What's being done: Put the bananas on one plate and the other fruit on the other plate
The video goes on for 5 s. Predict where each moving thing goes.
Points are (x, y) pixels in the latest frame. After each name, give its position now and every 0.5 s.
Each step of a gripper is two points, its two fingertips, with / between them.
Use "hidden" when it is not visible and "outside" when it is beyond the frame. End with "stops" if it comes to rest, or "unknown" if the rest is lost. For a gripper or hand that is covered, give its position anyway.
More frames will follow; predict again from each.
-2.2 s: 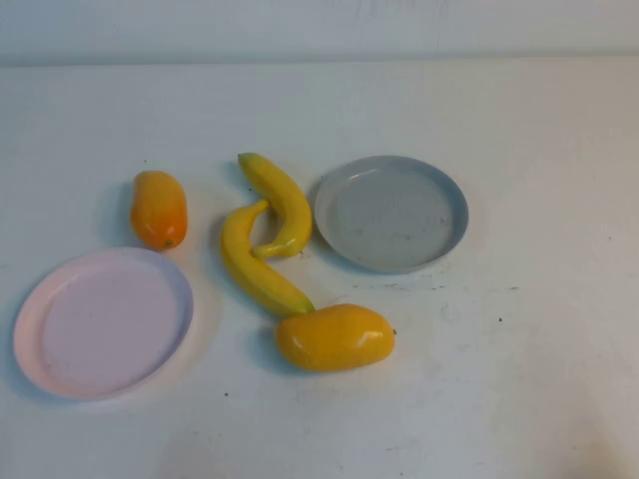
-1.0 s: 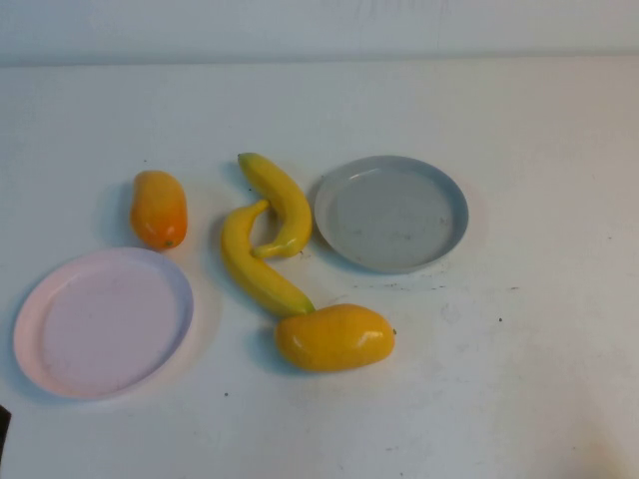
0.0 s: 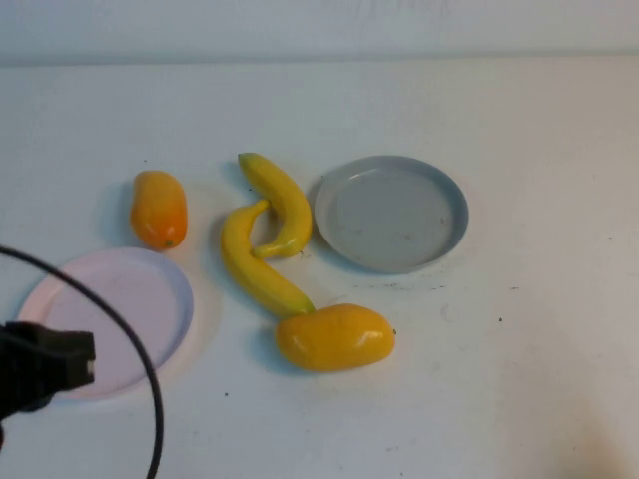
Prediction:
orange-red mango: (159, 210) (159, 210) (159, 210) (159, 210) (159, 210) (159, 210) (160, 211) (159, 211) (135, 174) (83, 239) (63, 346)
robot's left gripper: (85, 348)/(85, 348) (154, 246)/(154, 246) (172, 171)/(178, 171) (141, 188)/(203, 191) (120, 185)/(181, 183) (129, 203)/(188, 202) (134, 209)/(191, 209) (140, 206)/(187, 209) (117, 164)/(168, 174) (61, 229)/(121, 241) (42, 333)/(100, 344)

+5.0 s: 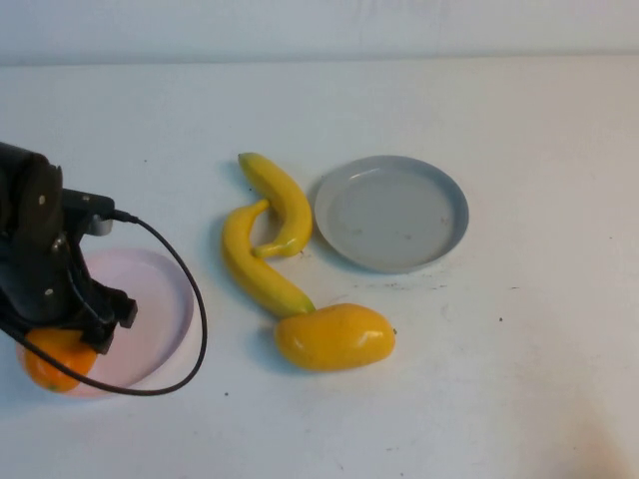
orange-red mango: (63, 346) (72, 345) stops
yellow mango: (334, 338) (334, 338) (334, 338) (334, 338) (334, 338) (334, 339) (333, 342) (333, 346) (337, 325) (264, 301) (200, 300)
robot's left gripper: (42, 333)/(100, 344) (36, 326)/(106, 337) (144, 244)/(197, 264) (304, 275)/(338, 321) (342, 285)/(370, 339) (342, 279)/(351, 347) (342, 302)/(348, 365) (343, 314)/(349, 375) (343, 309)/(354, 358) (266, 276)/(306, 313) (148, 274)/(198, 296)

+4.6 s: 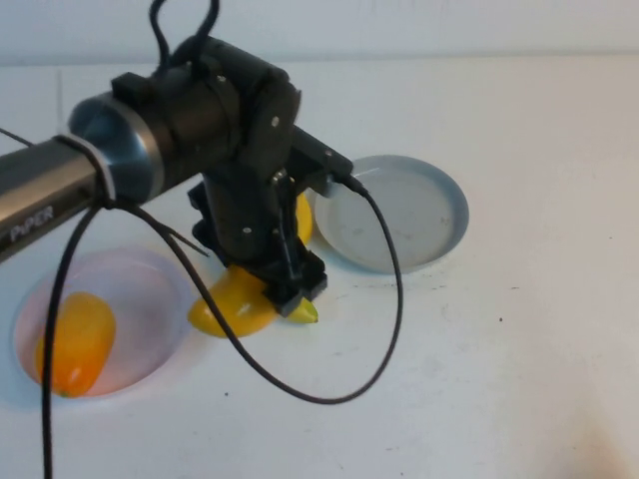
yellow mango: (246, 296) (189, 300) (149, 305) (150, 321) stops
robot's left gripper: (242, 269)/(285, 303) (147, 277)/(197, 297) (137, 282)/(186, 301) (124, 296)/(181, 316) (135, 227)/(143, 229) (46, 306)/(46, 306) (32, 362)/(32, 363) (0, 373)/(1, 373) outside outside outside

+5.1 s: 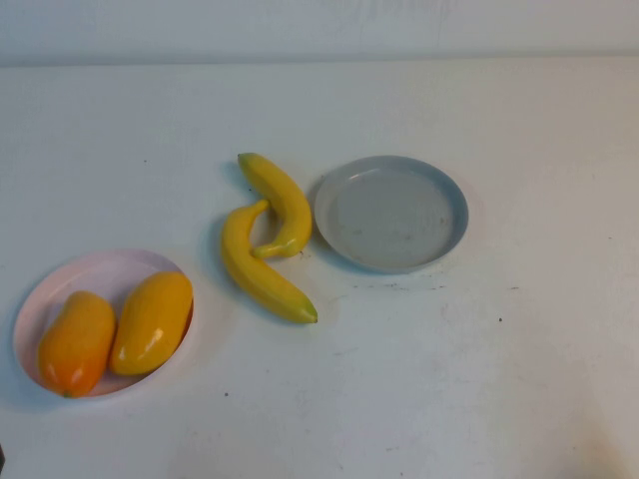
yellow banana: (259, 265) (259, 265) (259, 265) (259, 265) (259, 265) (259, 265) (259, 265) (261, 264) (321, 195) (380, 126) (419, 127)
robot's right gripper: outside outside outside (615, 280)/(615, 280) (429, 284)/(429, 284) (296, 280)/(315, 266) (267, 302)/(298, 277) (271, 305)/(292, 288) (242, 273)/(263, 259) (298, 156)/(324, 144) (413, 180)/(439, 178)

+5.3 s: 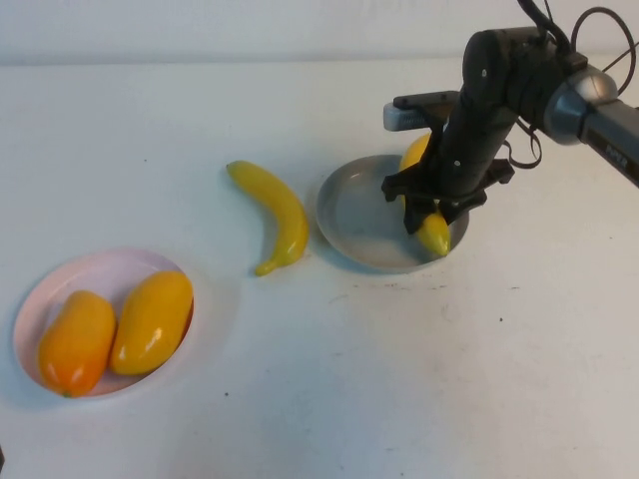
yellow banana: (278, 213) (278, 213) (278, 213) (278, 213) (276, 213) (269, 218) (279, 178) (303, 107) (409, 109) (389, 203) (384, 218)
robot's right gripper: (412, 227)/(437, 224) (408, 231)/(440, 226) (379, 188)/(414, 182) (269, 233)/(302, 223) (267, 213)/(299, 201) (271, 227)/(301, 216) (273, 230)/(297, 221) (320, 126)/(349, 118) (419, 134)/(450, 133) (393, 233)/(422, 235) (382, 228)/(420, 231)

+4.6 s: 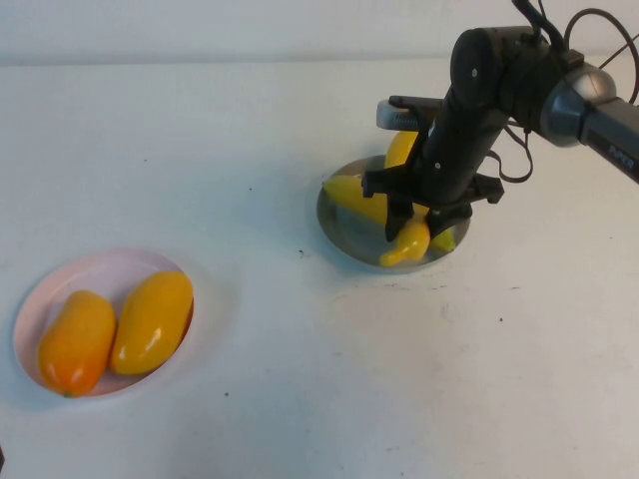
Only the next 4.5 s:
robot's right gripper: (393, 234)/(422, 236) (377, 220)/(415, 223) (414, 135)/(424, 135) (517, 248)/(518, 248) (537, 297)/(538, 297) outside outside outside stops

